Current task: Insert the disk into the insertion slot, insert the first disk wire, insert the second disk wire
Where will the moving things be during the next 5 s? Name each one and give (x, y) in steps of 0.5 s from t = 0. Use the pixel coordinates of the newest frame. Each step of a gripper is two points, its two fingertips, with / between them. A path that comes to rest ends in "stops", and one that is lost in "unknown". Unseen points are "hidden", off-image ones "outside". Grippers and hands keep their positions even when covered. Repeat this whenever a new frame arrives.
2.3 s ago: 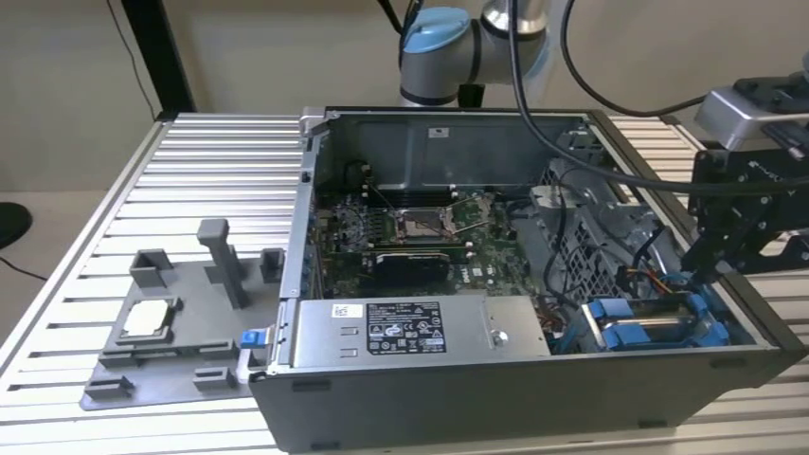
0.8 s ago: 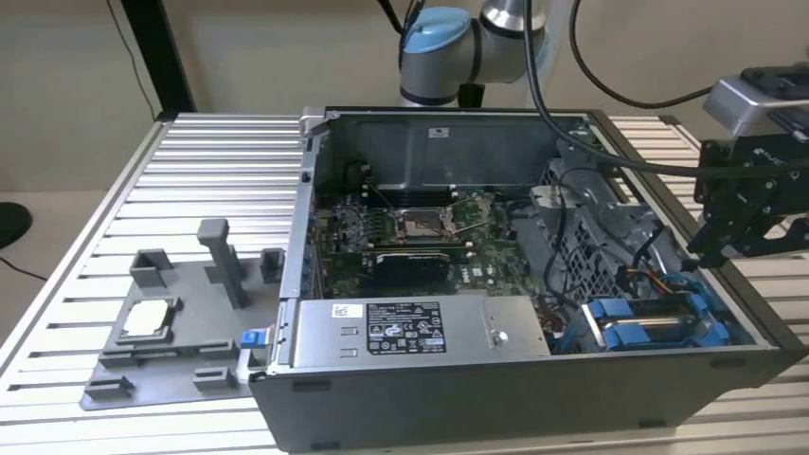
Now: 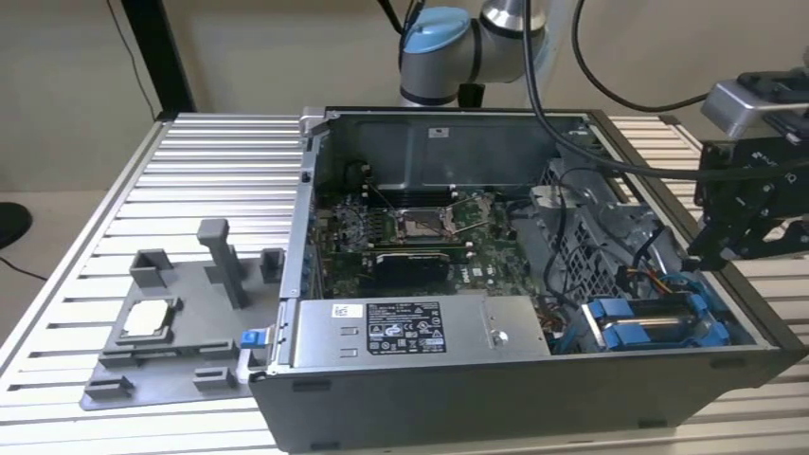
gripper: (684, 217)/(740, 283) (681, 215)/(734, 280) (679, 217)/(732, 281) (679, 219)/(732, 283) (679, 220)/(731, 284) (695, 258)/(695, 258) (697, 257)/(697, 257) (692, 256)/(692, 256) (684, 255)/(684, 255) (679, 253)/(679, 253) (674, 254)/(674, 254)

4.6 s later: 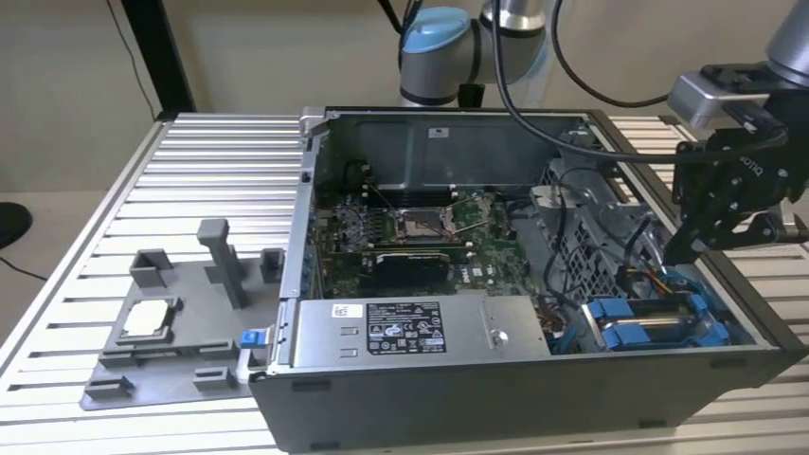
dark disk data cable: (648, 225) (644, 227) (642, 229) (640, 234) (639, 238) (639, 242) (639, 245) (638, 248) (638, 251) (637, 255) (636, 258)
gripper: (678, 253)/(678, 253) (673, 254)/(673, 254) (670, 261)/(670, 261) (670, 268)/(670, 268) (670, 273)/(670, 273) (671, 277)/(671, 277) (670, 275)/(670, 275) (672, 280)/(672, 280) (671, 282)/(671, 282) stops

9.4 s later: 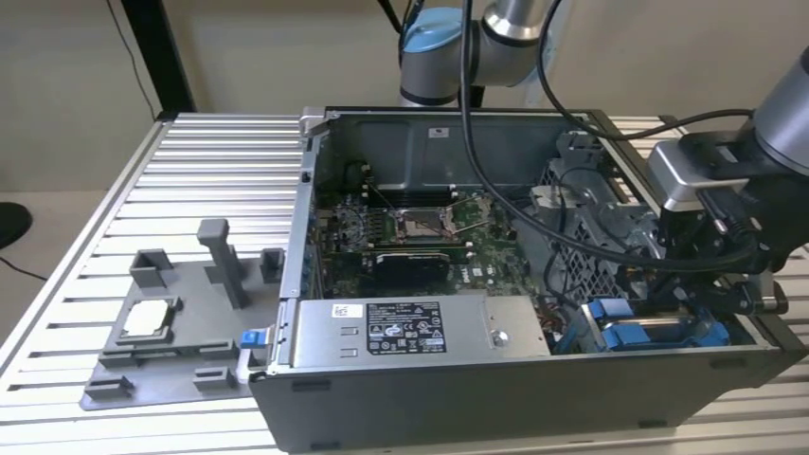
gripper: (663, 292)/(663, 292) (663, 291)/(663, 291) (663, 291)/(663, 291) (660, 292)/(660, 292) (659, 294)/(659, 294) (658, 294)/(658, 294) (648, 263)/(680, 320) (646, 248)/(690, 328) (653, 238)/(700, 318) (662, 225)/(712, 306) (666, 220)/(716, 301)

